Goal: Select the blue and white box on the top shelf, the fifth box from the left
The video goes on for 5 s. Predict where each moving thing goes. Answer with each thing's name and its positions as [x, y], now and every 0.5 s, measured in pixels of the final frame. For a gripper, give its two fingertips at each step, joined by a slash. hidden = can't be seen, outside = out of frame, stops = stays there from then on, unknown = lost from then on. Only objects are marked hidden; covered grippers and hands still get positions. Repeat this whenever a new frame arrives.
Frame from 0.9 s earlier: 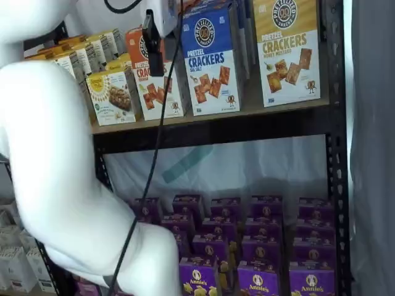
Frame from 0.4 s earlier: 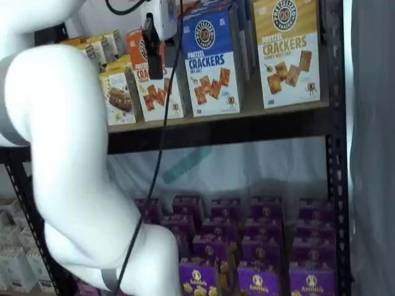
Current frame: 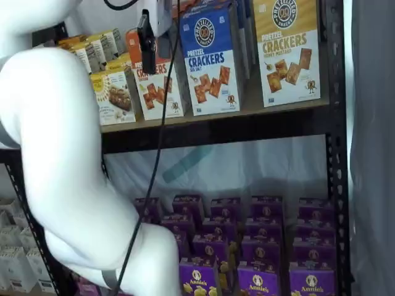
robot gripper: [149, 73]/[164, 58] [143, 55]/[160, 33] [147, 33]/[165, 12] [159, 29]/[175, 7] [168, 30]/[182, 10] [177, 31]/[189, 14] [184, 33]/[195, 17] [188, 35]/[197, 21] [190, 38]/[198, 24] [193, 41]/[199, 27] [195, 42]/[201, 28]

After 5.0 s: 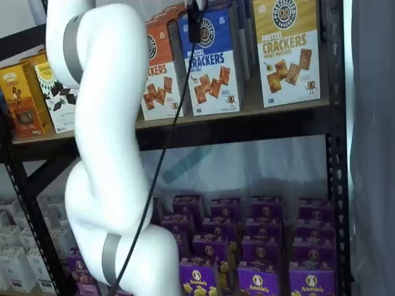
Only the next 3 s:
blue and white pretzel crackers box: [212, 60] [212, 60] [212, 60] [211, 61] [207, 61] [202, 65] [193, 75]
robot gripper: [195, 42]/[201, 28] [196, 40]/[201, 28] [197, 40]/[200, 33] [196, 40]/[199, 33] [192, 39]/[196, 33] [185, 41]/[189, 35] [175, 48]/[179, 42]

